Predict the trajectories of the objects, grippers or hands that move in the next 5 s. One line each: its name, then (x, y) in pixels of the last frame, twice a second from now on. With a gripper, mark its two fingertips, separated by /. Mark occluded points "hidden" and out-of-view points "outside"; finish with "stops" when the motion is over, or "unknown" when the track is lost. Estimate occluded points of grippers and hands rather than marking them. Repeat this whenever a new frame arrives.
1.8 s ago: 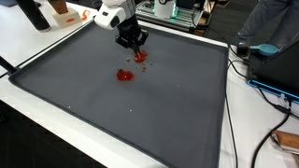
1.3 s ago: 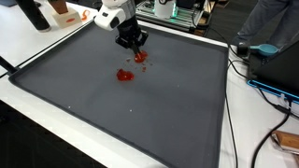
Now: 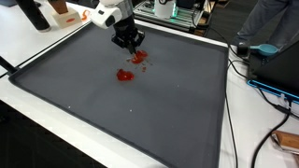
small wooden stick: (134, 55) (133, 53) (129, 45) (126, 36) (126, 32) (130, 34) (141, 43) (150, 51) (153, 55) (155, 59) (154, 60)
gripper: (132, 53)/(134, 52) (131, 51)/(133, 51) (127, 43)/(129, 42) (123, 32)/(126, 32) (122, 28)/(125, 28) (127, 30)/(130, 29) (140, 41)/(143, 40) (148, 50)/(150, 49) (152, 55)/(154, 54) (152, 58)/(154, 57) (152, 60)/(153, 58)

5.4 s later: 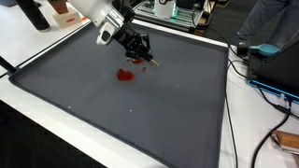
small wooden stick: (153, 61) (147, 56) (142, 51) (136, 47) (132, 45) (127, 43) (121, 44) hidden hidden hidden hidden
gripper: (150, 60)/(152, 59) (146, 58)/(148, 57) (140, 51)/(142, 50) (132, 44)/(134, 44) (127, 41)/(130, 41) (124, 40)/(127, 40) (118, 41)/(121, 42) (117, 42)/(118, 44) (115, 44)/(117, 46) (117, 47)/(119, 49) (119, 48)/(121, 50)

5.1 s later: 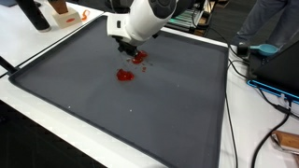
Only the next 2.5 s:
gripper: (120, 49)/(121, 50) (120, 49)/(121, 51) (118, 49)/(120, 51) (119, 48)/(122, 49) (121, 45)/(124, 46) (125, 39)/(128, 40)

